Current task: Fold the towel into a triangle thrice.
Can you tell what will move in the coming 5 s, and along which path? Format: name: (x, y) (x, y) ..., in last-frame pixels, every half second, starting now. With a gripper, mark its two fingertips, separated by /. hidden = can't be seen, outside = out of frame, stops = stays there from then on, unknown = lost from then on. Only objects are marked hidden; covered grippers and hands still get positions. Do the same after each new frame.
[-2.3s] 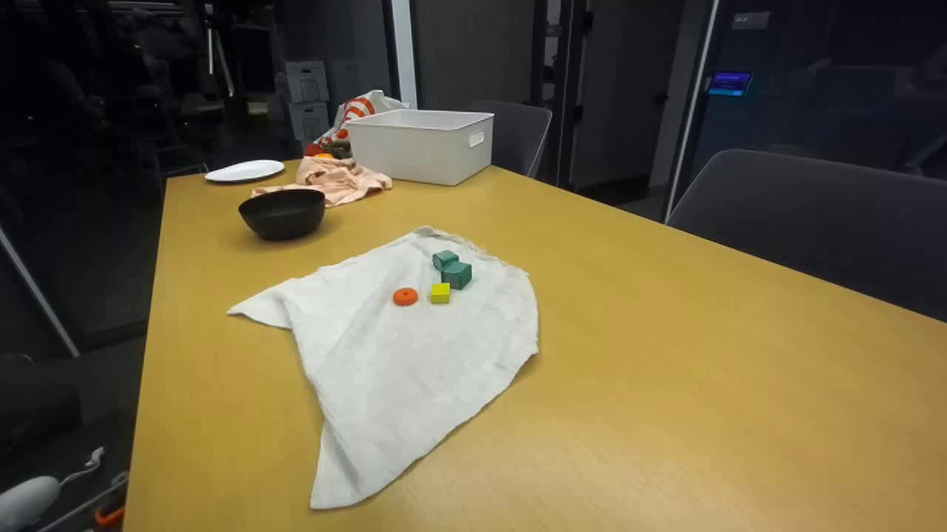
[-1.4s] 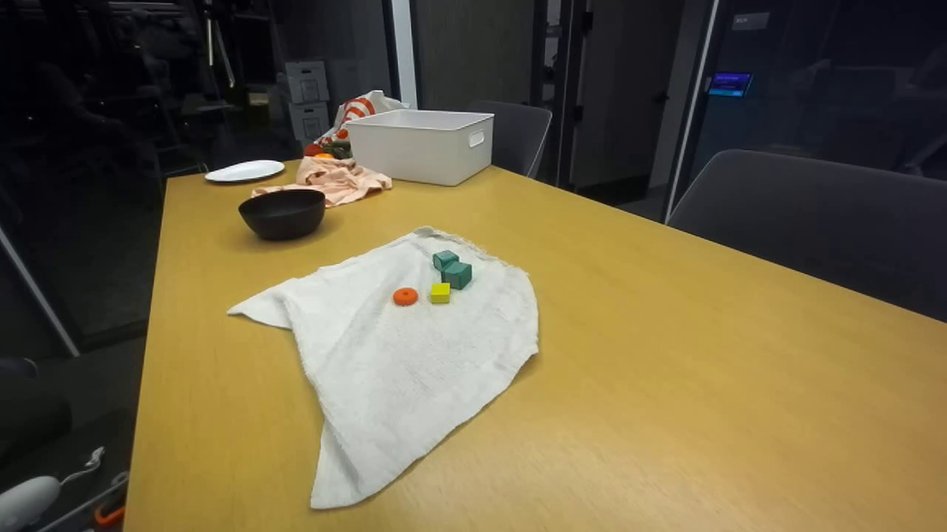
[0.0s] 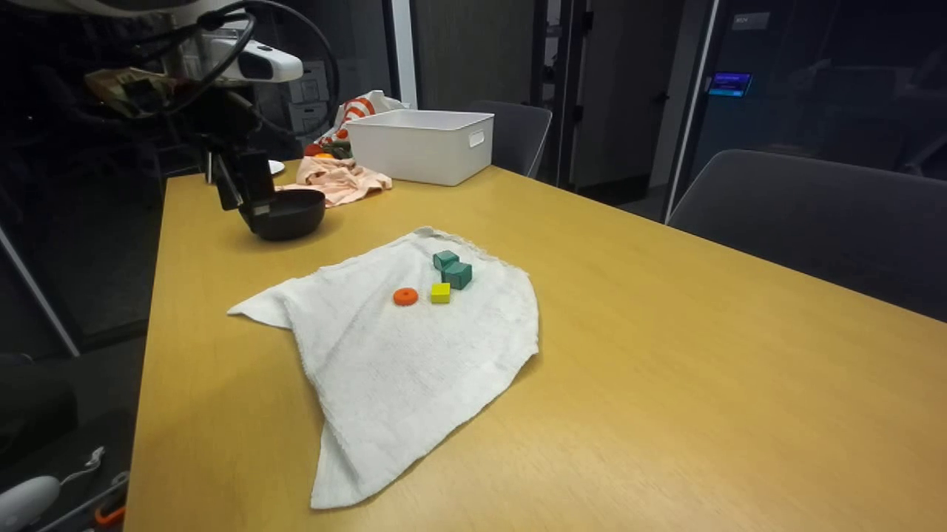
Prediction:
white towel: (402, 343) (402, 343) (402, 343) (402, 342) (400, 340) (407, 340) (421, 343) (431, 345) stops
gripper: (263, 229)/(235, 209) (270, 259)/(243, 237) (276, 307)/(248, 285) (283, 317)/(255, 294) (285, 314)/(272, 304) (328, 278)/(327, 278) (410, 230)/(409, 230) (489, 236)/(484, 238) (458, 236)/(446, 231) (400, 209)/(379, 198) (400, 225)/(376, 216)

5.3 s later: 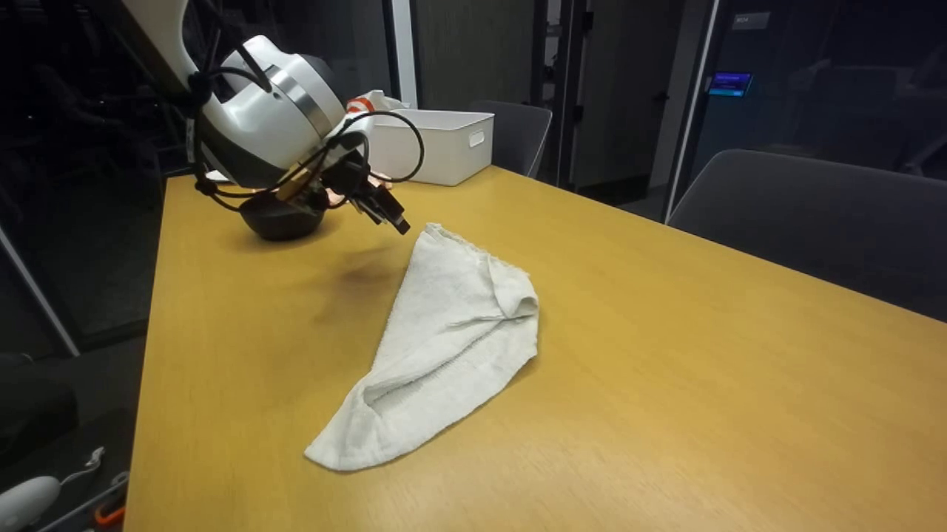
white towel: (438, 346) (438, 346) (438, 342) (440, 328) (441, 315) (444, 303) (443, 307) (419, 323) stops
gripper: (405, 230)/(381, 221) (438, 233)/(413, 224) (449, 246)/(423, 236) (441, 236)/(430, 232) (444, 218)/(441, 217) (485, 194)/(483, 193) (481, 234)/(480, 234) (401, 321)/(401, 320) (396, 329)/(395, 319) (363, 300)/(361, 278) (319, 362)/(312, 332)

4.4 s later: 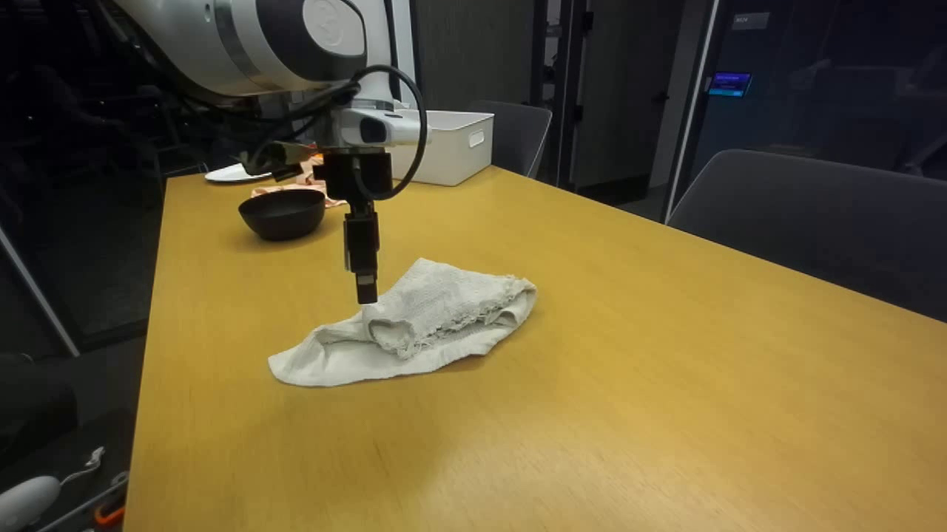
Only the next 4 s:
white towel: (414, 324) (415, 323) (423, 318) (436, 312) (451, 293) (467, 270) (482, 248) (487, 259) (487, 261)
gripper: (370, 302)/(370, 282) (323, 352)/(317, 324) (340, 342)/(333, 322) (356, 322)/(354, 319) (421, 251)/(419, 250) (466, 174)/(463, 174) (453, 186)/(451, 185) (445, 247)/(443, 245) (448, 247)/(440, 233)

